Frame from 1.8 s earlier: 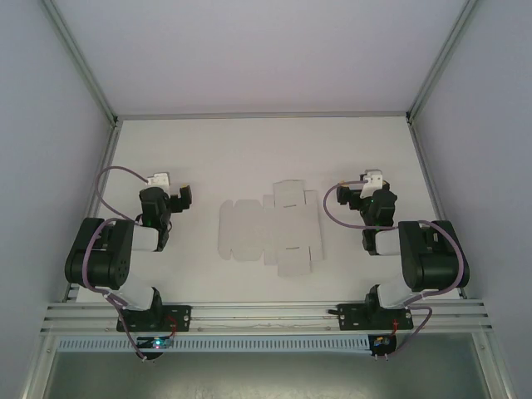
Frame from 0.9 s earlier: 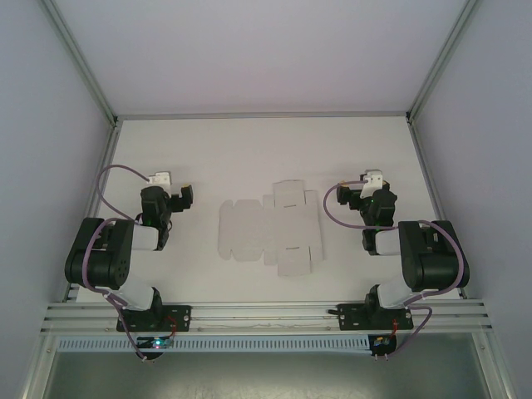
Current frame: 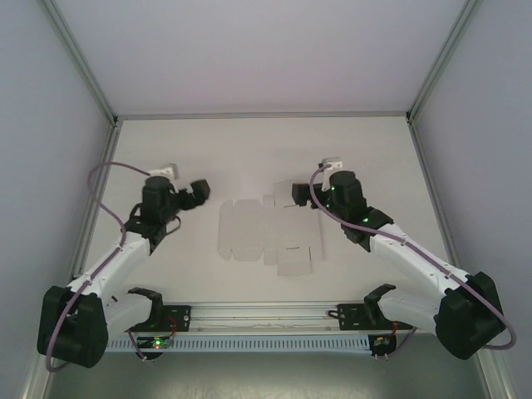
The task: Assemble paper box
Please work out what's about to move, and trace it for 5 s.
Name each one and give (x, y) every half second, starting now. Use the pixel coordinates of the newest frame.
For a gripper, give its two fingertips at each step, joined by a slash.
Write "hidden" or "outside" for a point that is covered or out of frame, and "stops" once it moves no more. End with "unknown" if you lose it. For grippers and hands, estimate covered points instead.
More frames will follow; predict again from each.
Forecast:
white cardboard box blank: (273, 228) (273, 226) (271, 223) (269, 219) (268, 218) (267, 209) (265, 199) (264, 201) (261, 209) (257, 223) (254, 244)
robot's left gripper: (178, 188)/(203, 181) (200, 214)/(224, 208) (212, 224)/(234, 218) (225, 217)/(245, 211) (238, 209)/(242, 209) (233, 202)/(233, 202) (217, 202)/(217, 202) (217, 203)/(217, 204) (176, 222)/(202, 215) (183, 217)/(209, 212) (189, 202)/(216, 197)
robot's right gripper: (298, 182)/(326, 178) (283, 217)/(307, 215) (285, 216)/(307, 215) (284, 216)/(305, 214) (286, 222)/(306, 218) (302, 212)/(324, 207) (309, 215)/(318, 210) (311, 211)/(311, 211) (307, 220)/(308, 220) (289, 206)/(289, 206) (275, 211)/(275, 211)

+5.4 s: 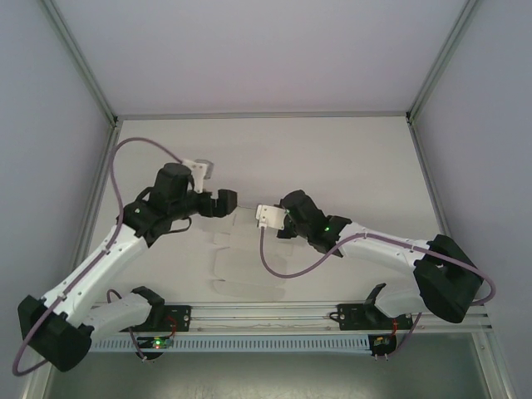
white cardboard box blank: (254, 248) (254, 249) (254, 251) (252, 251) (250, 250) (246, 248) (247, 237) (249, 225) (249, 229) (249, 234) (250, 236)
robot's left gripper: (207, 190)/(234, 195) (231, 196)/(245, 204) (224, 196)/(239, 208) (230, 203)/(233, 207) (233, 207)/(233, 208) (244, 203)/(244, 203) (258, 203)/(258, 203) (216, 199)/(243, 209) (162, 209)/(193, 202) (174, 220)/(203, 214) (191, 217)/(218, 215)
robot's right gripper: (272, 211)/(272, 210) (270, 209)/(270, 209) (271, 213)/(271, 213) (273, 216)/(273, 216) (270, 211)/(270, 211) (271, 216)/(271, 215) (273, 221)/(273, 221) (278, 202)/(278, 202) (282, 205)/(282, 205) stops

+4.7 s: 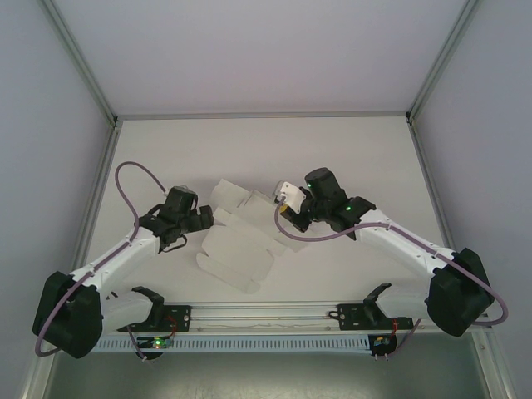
white cardboard box blank: (249, 235) (251, 236) (246, 231) (247, 231) (253, 236) (259, 238) (264, 240) (266, 232) stops
robot's left gripper: (177, 218)/(206, 212) (199, 216)/(224, 216) (200, 213)/(223, 215) (221, 211)/(221, 211) (235, 220)/(235, 220) (241, 219)/(244, 220) (194, 216)/(225, 218) (167, 220)/(197, 211) (173, 216)/(200, 205) (169, 215)/(195, 203) (178, 201)/(203, 190)

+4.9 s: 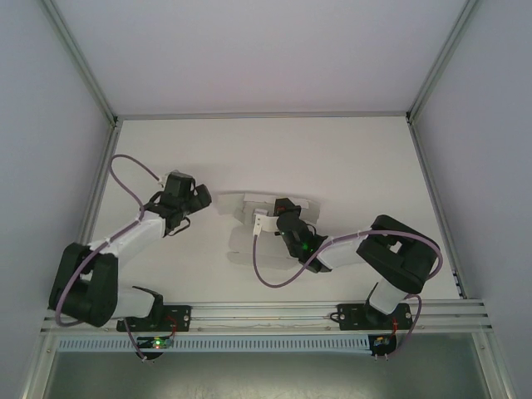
white cardboard box blank: (267, 228) (268, 234) (269, 238) (270, 242) (271, 245) (270, 245) (268, 243) (264, 240) stops
robot's left gripper: (176, 203)/(202, 191) (205, 195)/(221, 192) (231, 205)/(240, 207) (238, 220)/(246, 225) (239, 224)/(247, 231) (240, 222)/(250, 230) (248, 221)/(254, 225) (248, 213)/(249, 214) (246, 210)/(247, 210) (241, 209)/(250, 211) (245, 210)/(250, 211)
robot's right gripper: (278, 199)/(278, 199) (279, 203)/(279, 202) (279, 204)/(279, 204) (278, 207)/(278, 207) (278, 216)/(278, 216) stops

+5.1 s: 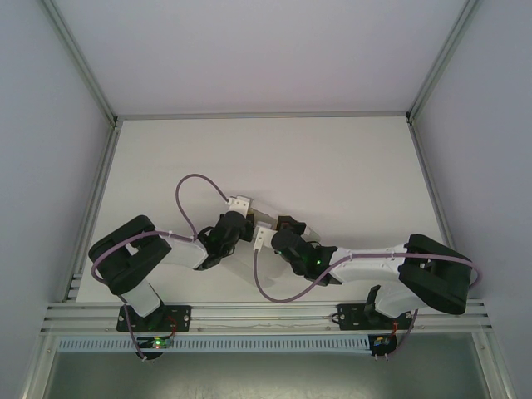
white cardboard box blank: (263, 241) (261, 240) (255, 237) (249, 237) (248, 242) (248, 247) (248, 248) (247, 241) stops
robot's left gripper: (247, 210)/(249, 210) (243, 209)/(244, 209) (230, 209)/(231, 209) (230, 214)/(231, 214) (230, 217)/(231, 217) (234, 221)/(235, 221) (236, 223)/(237, 223) (225, 216)/(226, 216) (223, 214)/(224, 214) (225, 215)/(226, 215) (228, 217)/(229, 217)
robot's right gripper: (279, 219)/(279, 218) (275, 216)/(275, 216) (273, 227)/(283, 206) (300, 205)/(332, 186) (287, 211)/(316, 194) (275, 224)/(297, 203) (275, 221)/(299, 202) (297, 225)/(322, 215) (299, 234)/(324, 227) (290, 231)/(314, 221) (281, 230)/(304, 219)

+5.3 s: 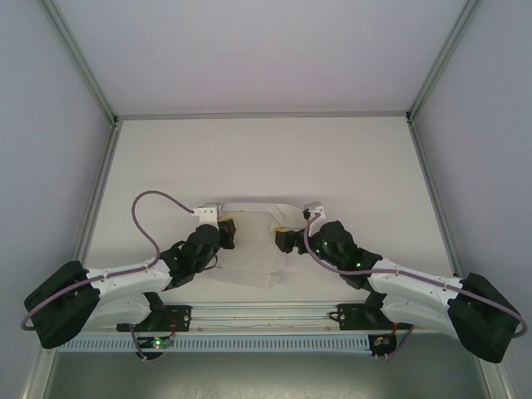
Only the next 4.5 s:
white cardboard box blank: (247, 242) (249, 238) (247, 236) (245, 239) (245, 244) (245, 245) (247, 243) (258, 234) (261, 232) (264, 229)
robot's right gripper: (276, 229)/(299, 219) (276, 221)/(303, 214) (283, 217)/(310, 206) (322, 202)/(352, 197) (292, 222)/(310, 209) (279, 235)/(290, 220) (270, 232)/(282, 218) (283, 211)/(284, 211) (291, 199)/(291, 199) (289, 199)/(289, 199)

